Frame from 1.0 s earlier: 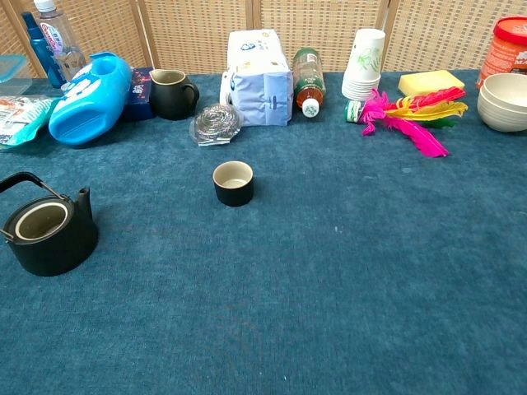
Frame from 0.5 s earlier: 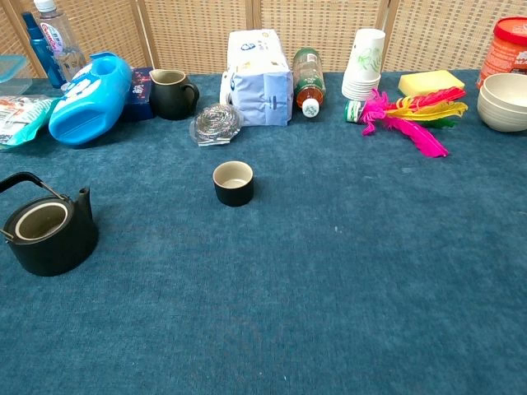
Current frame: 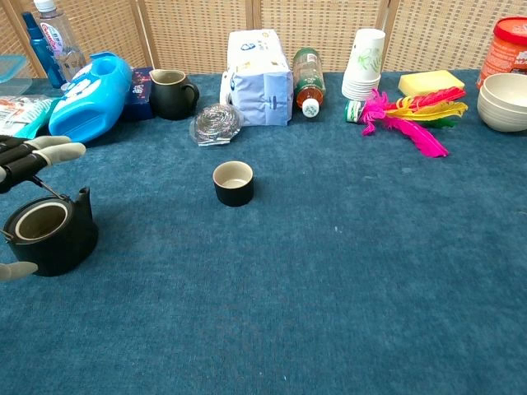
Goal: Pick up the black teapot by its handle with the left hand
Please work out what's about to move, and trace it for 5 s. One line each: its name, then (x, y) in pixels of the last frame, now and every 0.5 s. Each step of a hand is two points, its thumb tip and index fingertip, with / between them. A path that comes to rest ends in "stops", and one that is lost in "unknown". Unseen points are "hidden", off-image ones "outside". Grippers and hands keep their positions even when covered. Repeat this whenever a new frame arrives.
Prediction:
black teapot: (49, 230) (51, 224) (56, 190) (55, 189) (55, 189) (55, 189) (55, 189) (53, 191) (52, 191) (59, 187) (71, 167)
left robot hand: (35, 267)/(83, 150) (29, 253)/(70, 144) (19, 200)/(44, 99) outside (0, 160)/(32, 92) (25, 166)/(65, 105) (37, 184)/(75, 131) (40, 172)/(70, 145) (42, 160)/(61, 154) (44, 138)/(56, 152) (54, 107)/(64, 129)

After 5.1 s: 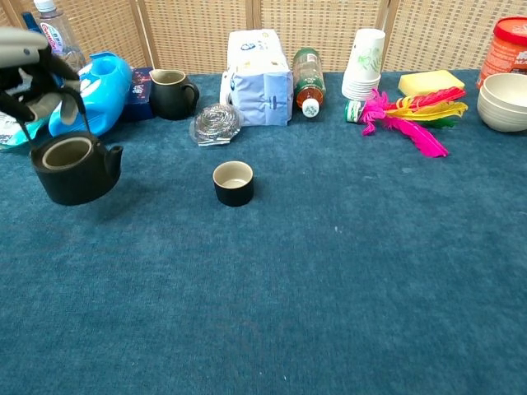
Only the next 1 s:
black teapot: (74, 160) (74, 140) (102, 130)
left robot hand: (57, 99)/(68, 122) (63, 84)/(74, 104) (98, 80)/(108, 95)

